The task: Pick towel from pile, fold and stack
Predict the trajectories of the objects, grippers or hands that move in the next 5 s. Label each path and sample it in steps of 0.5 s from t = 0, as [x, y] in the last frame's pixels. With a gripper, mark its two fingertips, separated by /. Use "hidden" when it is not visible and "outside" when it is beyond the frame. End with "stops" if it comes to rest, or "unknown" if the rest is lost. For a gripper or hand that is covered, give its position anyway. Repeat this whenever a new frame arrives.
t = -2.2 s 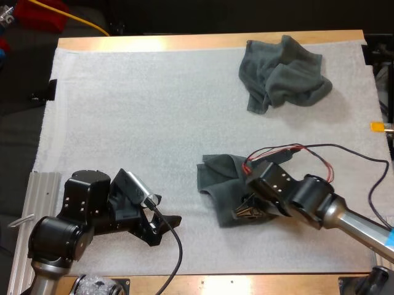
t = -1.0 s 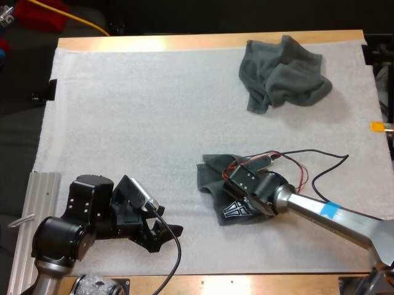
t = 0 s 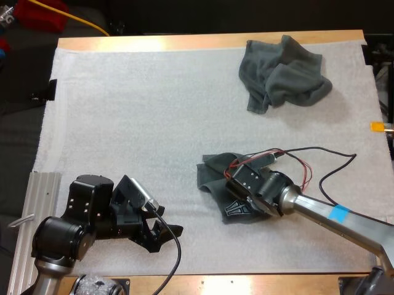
dark grey towel: [236, 187] [235, 186] [234, 184] [223, 177] [202, 171] [201, 172] [201, 173] [200, 174] [199, 175] [198, 178] [203, 187]
robot's left gripper: [166, 213]/[183, 227] [168, 214]/[184, 228] [181, 222]/[194, 227] [183, 218]/[196, 223] [181, 211]/[195, 217] [187, 203]/[205, 223] [182, 178]/[205, 199] [182, 183]/[199, 199] [194, 187]/[196, 189] [177, 193]/[177, 193] [173, 193]/[173, 193]
robot's right gripper: [256, 195]/[259, 193] [260, 191]/[261, 190] [256, 191]/[257, 190] [231, 174]/[232, 173] [210, 164]/[211, 163] [209, 166]/[210, 165] [206, 169]/[208, 168] [207, 167]/[209, 166] [209, 165]/[210, 164] [213, 167]/[215, 166] [247, 170]/[248, 169]

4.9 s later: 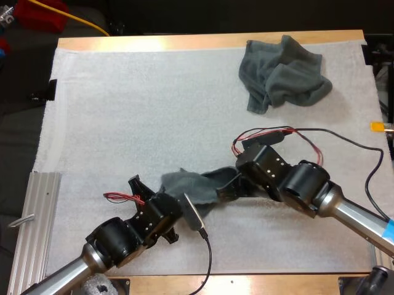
dark grey towel: [199, 189] [215, 178] [213, 193] [214, 222] [214, 221] [203, 206] [199, 193] [199, 189] [199, 185] [197, 181] [197, 180]
robot's left gripper: [170, 194]/[170, 194] [184, 182]/[184, 182] [187, 198]/[187, 198] [188, 231]/[188, 231] [186, 220]/[186, 220] [177, 186]/[177, 186] [173, 175]/[173, 175] [169, 164]/[169, 164] [161, 150]/[165, 152] [139, 135]/[164, 146] [136, 139]/[163, 148]
robot's right gripper: [241, 171]/[242, 170] [264, 155]/[266, 154] [275, 165]/[276, 164] [270, 201]/[271, 200] [279, 210]/[281, 209] [262, 182]/[263, 181] [244, 161]/[245, 161] [232, 144]/[234, 144] [225, 136]/[226, 136] [202, 123]/[225, 118] [224, 135]/[249, 121]

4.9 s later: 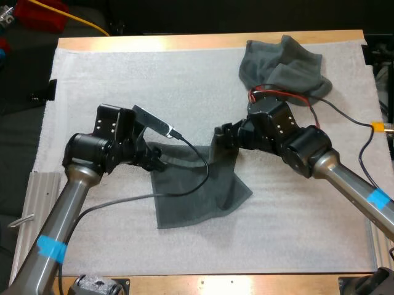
robot's left gripper: [138, 138]/[164, 147] [129, 153]/[157, 163] [133, 167]/[159, 178] [138, 160]/[164, 171] [142, 160]/[168, 171] [143, 160]/[168, 171] [143, 160]/[168, 171] [144, 160]/[169, 172] [144, 160]/[169, 172] [145, 158]/[170, 170] [149, 160]/[173, 171]
robot's right gripper: [221, 131]/[246, 118] [238, 156]/[262, 141] [232, 169]/[244, 158] [230, 163]/[230, 163] [220, 166]/[221, 166] [213, 168]/[214, 167] [208, 161]/[208, 161] [202, 122]/[203, 122] [198, 96]/[214, 92] [211, 119]/[229, 112] [243, 153]/[263, 145]

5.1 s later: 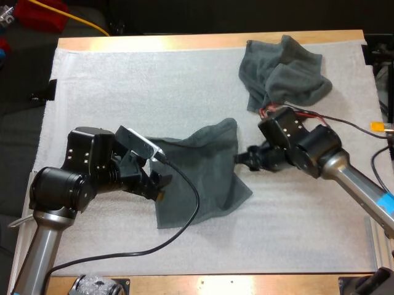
robot's left gripper: [150, 162]/[174, 173] [148, 169]/[172, 180] [148, 172]/[172, 182] [152, 177]/[175, 187] [151, 182]/[174, 191] [151, 182]/[174, 191] [150, 182]/[173, 192] [151, 204]/[175, 208] [155, 220]/[177, 215] [158, 220]/[180, 213] [161, 222]/[183, 214]
robot's right gripper: [251, 158]/[272, 151] [264, 166]/[285, 158] [258, 178]/[277, 174] [251, 186]/[268, 183] [245, 189]/[261, 189] [241, 188]/[255, 189] [247, 191]/[250, 191] [262, 183]/[263, 183] [271, 190]/[272, 190] stops

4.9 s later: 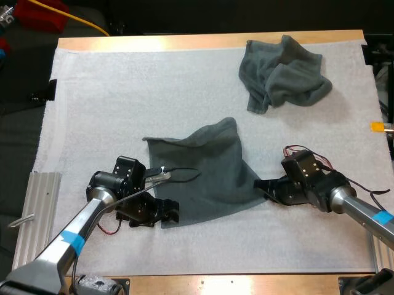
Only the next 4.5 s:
dark grey towel: [201, 176] [201, 176] [201, 176] [201, 176] [202, 183] [202, 192] [201, 190] [199, 182] [201, 176] [199, 175]
robot's left gripper: [160, 222]/[182, 214] [169, 223]/[189, 214] [171, 224]/[186, 218] [176, 224]/[177, 224] [166, 229]/[167, 229] [164, 251]/[167, 252] [174, 232]/[174, 232] [170, 208]/[170, 208] [174, 192]/[175, 192] [159, 180]/[159, 179]
robot's right gripper: [271, 191]/[271, 191] [271, 191]/[271, 191] [271, 191]/[271, 191] [268, 192]/[268, 192] [269, 204]/[269, 204] [272, 215]/[273, 215] [263, 203]/[263, 203] [251, 177]/[252, 177] [253, 154]/[253, 155] [241, 142]/[241, 142]

